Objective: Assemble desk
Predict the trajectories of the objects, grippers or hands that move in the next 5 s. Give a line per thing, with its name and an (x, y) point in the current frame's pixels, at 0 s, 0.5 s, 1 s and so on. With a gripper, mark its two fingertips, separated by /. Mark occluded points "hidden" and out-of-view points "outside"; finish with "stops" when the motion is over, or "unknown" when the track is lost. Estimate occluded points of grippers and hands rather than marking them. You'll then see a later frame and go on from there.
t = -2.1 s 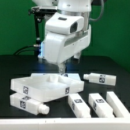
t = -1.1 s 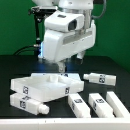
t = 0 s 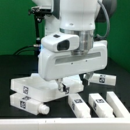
white desk leg: (79, 106) (79, 106) (79, 106) (82, 106) (85, 101) (82, 80) (71, 69) (47, 64) (31, 64) (16, 65) (7, 65)
gripper: (64, 91)/(83, 86) (65, 94)/(84, 89) (66, 101)/(84, 96) (69, 101)/(80, 98) (73, 99)/(80, 97) (64, 67)/(72, 65) (63, 66)/(71, 64) (30, 57)/(38, 56) (24, 58)/(32, 57) (10, 60)/(18, 59) (1, 61)/(10, 61)

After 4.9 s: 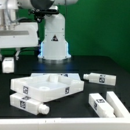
white desk leg: (8, 65) (4, 65) (1, 74) (0, 78) (0, 79) stops
gripper: (3, 61)/(12, 61) (0, 62)/(9, 61) outside/(5, 72) outside/(7, 72) (7, 59)/(26, 59) (18, 61)/(38, 61) (37, 60)/(59, 59) (40, 63)/(62, 62) (61, 69)/(83, 66) (63, 74)/(85, 70) (79, 88)/(100, 84)

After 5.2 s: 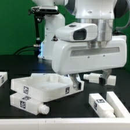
white desk leg: (101, 106) (101, 106) (101, 106) (101, 106) (101, 106) (98, 97) (91, 84) (74, 74) (56, 64) (45, 60) (30, 53)
gripper: (79, 89)/(100, 85) (87, 92)/(105, 89) (84, 96)/(102, 92) (84, 101)/(101, 97) (88, 100)/(98, 98) (83, 88)/(90, 86) (80, 78)/(88, 77) (60, 61)/(68, 61) (57, 62)/(66, 61) (39, 54)/(48, 54) (28, 51)/(36, 51)

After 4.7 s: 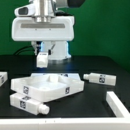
white desk leg: (42, 60) (21, 49) (17, 46) (12, 44) (7, 48) (2, 52) (1, 62) (4, 66) (8, 67) (13, 67) (12, 70)
gripper: (39, 55)/(48, 55) (20, 45)/(29, 45) (18, 44)/(26, 43) (12, 42)/(21, 41) (5, 44)/(14, 43) outside/(8, 46) outside/(8, 56) (5, 62)/(13, 62) (9, 62)/(17, 62) (14, 61)/(22, 61) (12, 62)/(19, 62)

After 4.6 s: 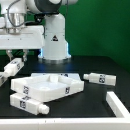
white desk leg: (14, 67) (11, 71) (8, 74) (10, 80) (15, 83) (17, 83) stops
gripper: (14, 61)/(21, 61) (10, 62)/(17, 62) (9, 65)/(16, 64) (8, 73)/(15, 73) (16, 76)/(24, 76) (15, 75)/(27, 76) (15, 69)/(33, 68) (20, 68)/(37, 68) (26, 72)/(42, 74) (27, 76)/(41, 80) (27, 80)/(39, 84)

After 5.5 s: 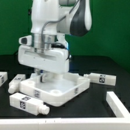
white desk top: (55, 87) (71, 86) (68, 89) (70, 94) (71, 98) (73, 102) (78, 108) stops
white desk leg: (28, 104) (28, 104) (27, 105) (25, 105) (23, 106) (21, 106) stops
gripper: (40, 81)/(41, 81) (59, 78)/(59, 78) (59, 80)/(60, 81) (58, 85)/(58, 85) (69, 91)/(69, 92) (71, 92)/(71, 92) (74, 98)/(75, 99) (74, 98)/(75, 99) (79, 84)/(83, 91) (79, 83)/(90, 89) (84, 77)/(101, 80)

